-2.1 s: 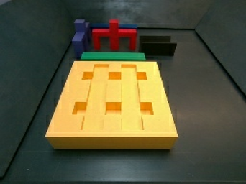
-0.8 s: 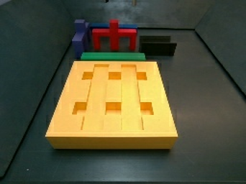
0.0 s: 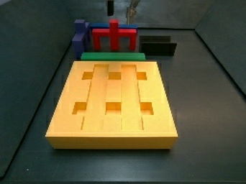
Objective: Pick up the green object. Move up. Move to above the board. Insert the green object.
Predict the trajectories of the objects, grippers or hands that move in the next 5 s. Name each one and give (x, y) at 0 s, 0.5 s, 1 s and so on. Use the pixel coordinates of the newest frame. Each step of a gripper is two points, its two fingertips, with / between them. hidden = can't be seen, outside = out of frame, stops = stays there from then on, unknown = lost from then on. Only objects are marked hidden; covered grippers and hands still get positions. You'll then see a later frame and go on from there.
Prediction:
robot gripper: (110, 15)/(129, 24) (114, 20)/(124, 30) (114, 32)/(113, 45) (106, 38)/(105, 51) (107, 46)/(105, 59) (107, 50)/(105, 64) (105, 53)/(103, 67) (104, 55)/(102, 67) (103, 57)/(101, 66) (102, 59)/(101, 66) (100, 61)/(99, 66)

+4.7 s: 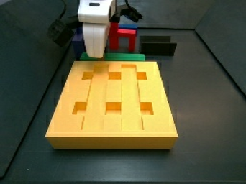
green rectangular bar: (113, 60) (110, 61) (108, 45) (106, 9) hidden hidden hidden hidden hidden hidden (109, 6)
robot gripper: (102, 60)/(101, 65) (99, 61)/(98, 66) (97, 44)/(94, 49) (93, 8)/(90, 12) outside outside outside outside outside outside outside

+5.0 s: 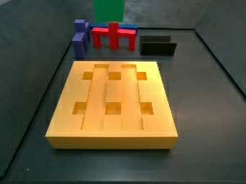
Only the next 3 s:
green rectangular bar: (109, 6) (102, 36) (96, 65) (94, 85) (96, 92) (99, 93) (96, 95)
robot gripper: outside outside (85, 69)/(108, 68) (83, 90)/(105, 89) (86, 97)/(107, 96) (89, 98)/(110, 97) (85, 99)/(106, 99)

